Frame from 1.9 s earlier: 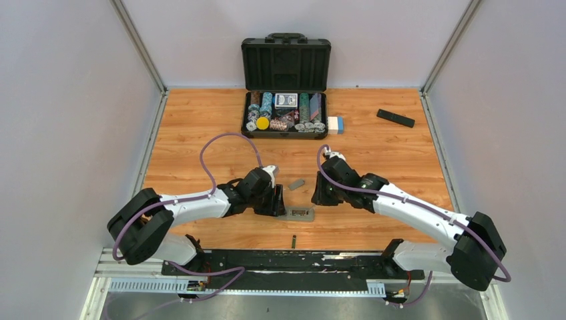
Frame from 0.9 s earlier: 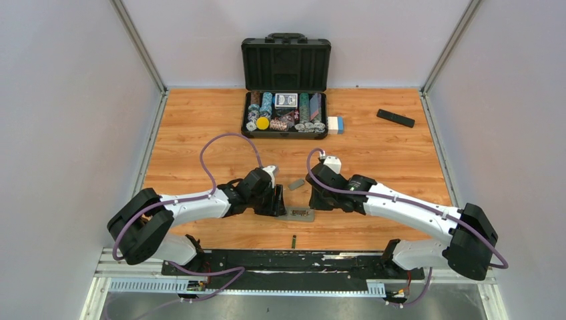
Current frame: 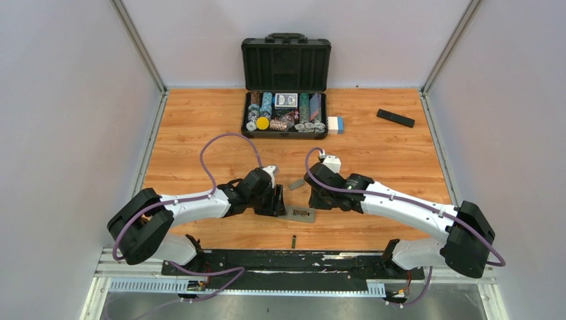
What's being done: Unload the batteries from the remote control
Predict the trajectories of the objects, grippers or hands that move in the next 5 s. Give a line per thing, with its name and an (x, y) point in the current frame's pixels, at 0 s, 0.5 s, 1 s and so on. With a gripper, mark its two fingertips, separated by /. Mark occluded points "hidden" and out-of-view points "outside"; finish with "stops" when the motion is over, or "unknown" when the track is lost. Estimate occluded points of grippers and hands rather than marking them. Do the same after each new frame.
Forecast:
robot's left gripper: (275, 212)/(286, 213) (276, 212)/(287, 213) (278, 212)/(289, 214) (285, 210)/(297, 210) (289, 204)/(303, 202) (285, 200)/(302, 198) (283, 202)/(301, 200) (286, 206)/(302, 201) (290, 205)/(303, 201) stops

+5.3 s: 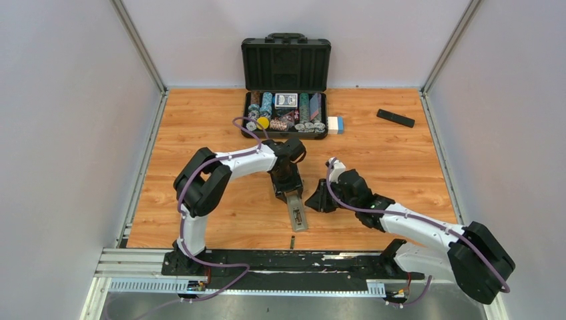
grey remote control: (297, 213) (294, 210) (291, 208) (291, 208) (290, 207) (290, 205) (290, 204) stops
robot's left gripper: (287, 200)/(299, 195) (285, 197)/(297, 193) (283, 195)/(295, 191) (282, 194)/(295, 191) (281, 193)/(294, 190) (281, 192)/(294, 189) (282, 189)/(294, 186) stops

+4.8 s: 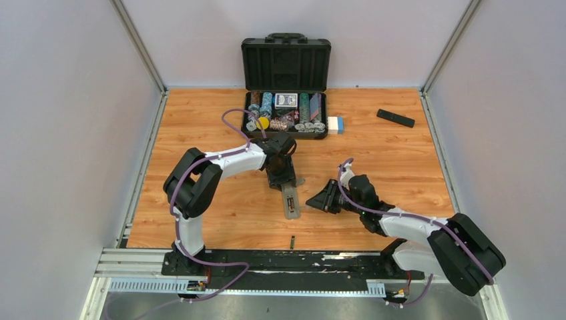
robot's right gripper: (306, 202)/(308, 203) (309, 193)/(312, 193) (307, 198)/(309, 199) (303, 199)/(305, 200) (303, 199)/(305, 200) (308, 198)/(310, 199) (307, 195)/(309, 195) (309, 193)/(311, 193) (307, 191)/(309, 192) stops

